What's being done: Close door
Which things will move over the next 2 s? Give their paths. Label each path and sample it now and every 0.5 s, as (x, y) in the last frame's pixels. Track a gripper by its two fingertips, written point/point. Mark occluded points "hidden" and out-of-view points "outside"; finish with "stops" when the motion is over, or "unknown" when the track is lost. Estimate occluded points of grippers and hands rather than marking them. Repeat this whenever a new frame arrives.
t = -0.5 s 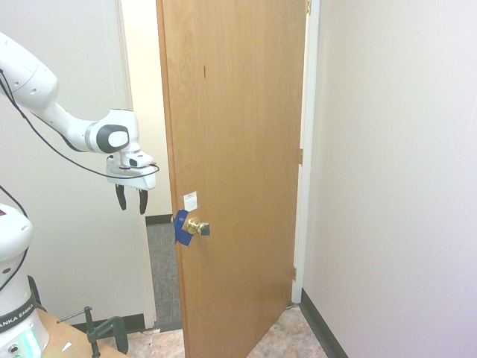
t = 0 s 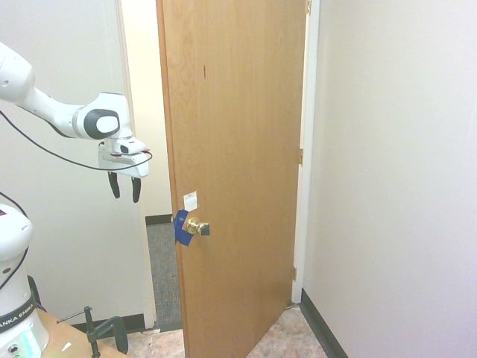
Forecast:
wooden door with brass knob: (237, 166) (237, 166) (237, 166) (237, 166) (224, 158)
robot gripper: (118, 198)/(136, 202) (134, 196)/(149, 203) (158, 198)/(171, 208) (184, 201)/(196, 213) (139, 195)/(150, 204)

